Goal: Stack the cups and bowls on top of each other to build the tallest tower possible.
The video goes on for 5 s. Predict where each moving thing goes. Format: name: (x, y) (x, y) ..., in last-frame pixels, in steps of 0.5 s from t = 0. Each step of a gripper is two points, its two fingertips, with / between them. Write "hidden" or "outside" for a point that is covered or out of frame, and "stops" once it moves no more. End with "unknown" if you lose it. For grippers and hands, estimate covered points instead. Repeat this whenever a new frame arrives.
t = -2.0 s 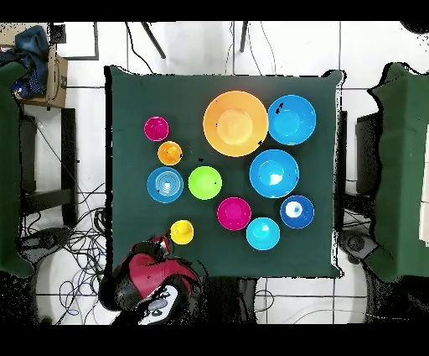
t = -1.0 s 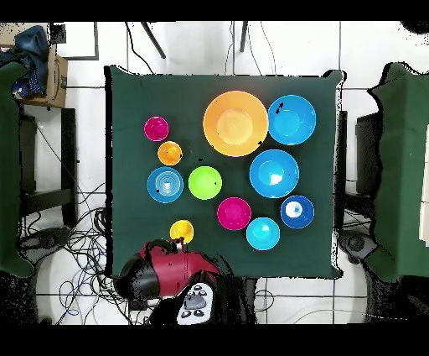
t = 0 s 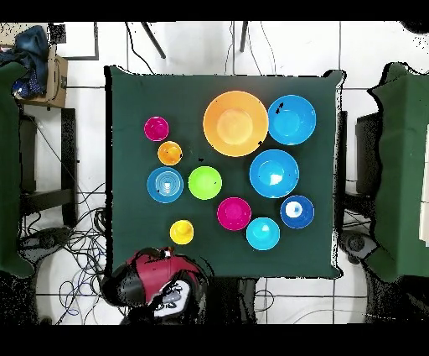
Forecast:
yellow cup: (182, 232) (182, 232) (182, 232) (182, 232) (182, 232) (182, 232) (182, 232) (181, 236) (184, 239) (190, 239) (194, 231)
gripper: (156, 248)/(168, 246) (155, 259)/(167, 257) (159, 259)/(170, 257) (156, 256)/(168, 254) (150, 246)/(163, 245) (149, 241)/(162, 240) (157, 240)/(170, 239) (165, 247)/(177, 246) (168, 245)/(179, 243) (178, 243)/(179, 243) (182, 234)/(182, 234)

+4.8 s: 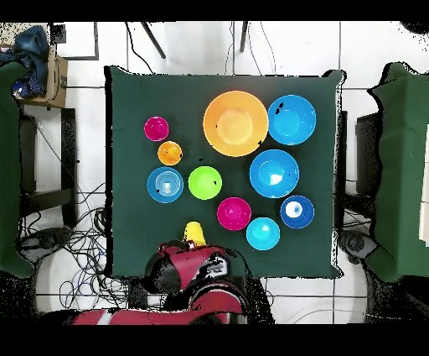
yellow cup: (194, 236) (193, 220) (179, 207) (163, 197) (157, 194) (165, 195) (175, 194) (174, 189) (176, 183) (176, 179) (175, 172)
gripper: (181, 239)/(182, 239) (180, 224)/(180, 224) (166, 211)/(166, 211) (147, 200)/(147, 200) (140, 197)/(140, 197) (152, 198)/(152, 198) (163, 197)/(163, 197) (162, 191)/(162, 191) (163, 184)/(163, 184) (162, 180)/(162, 180) (161, 171)/(161, 171)

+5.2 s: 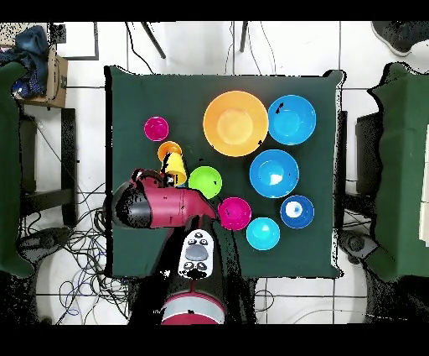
yellow cup: (174, 169) (173, 166) (171, 165) (172, 160) (172, 156) stops
gripper: (160, 169)/(160, 169) (158, 164)/(158, 164) (152, 163)/(163, 165) (154, 156)/(168, 159) (153, 154)/(167, 157) (166, 156)/(180, 160) (173, 180)/(187, 181) (177, 206)/(190, 205) (192, 217)/(205, 214) (204, 226)/(216, 223) (208, 229)/(221, 226)

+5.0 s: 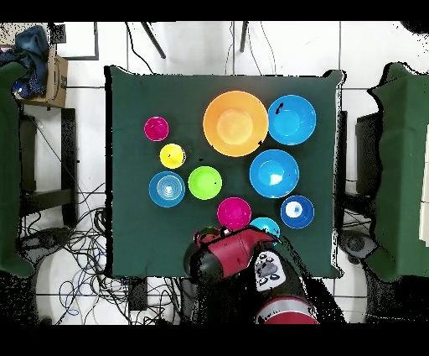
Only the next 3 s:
magenta bowl: (234, 214) (234, 214) (234, 214) (235, 216) (239, 221) stops
turquoise bowl: (263, 234) (263, 234) (263, 234) (262, 232) (259, 231) (266, 231) (271, 229)
gripper: (208, 229)/(221, 226) (221, 228)/(233, 225) (233, 230)/(245, 226) (239, 228)/(249, 223) (241, 229)/(251, 223) (248, 225)/(258, 220) (254, 224)/(267, 221)

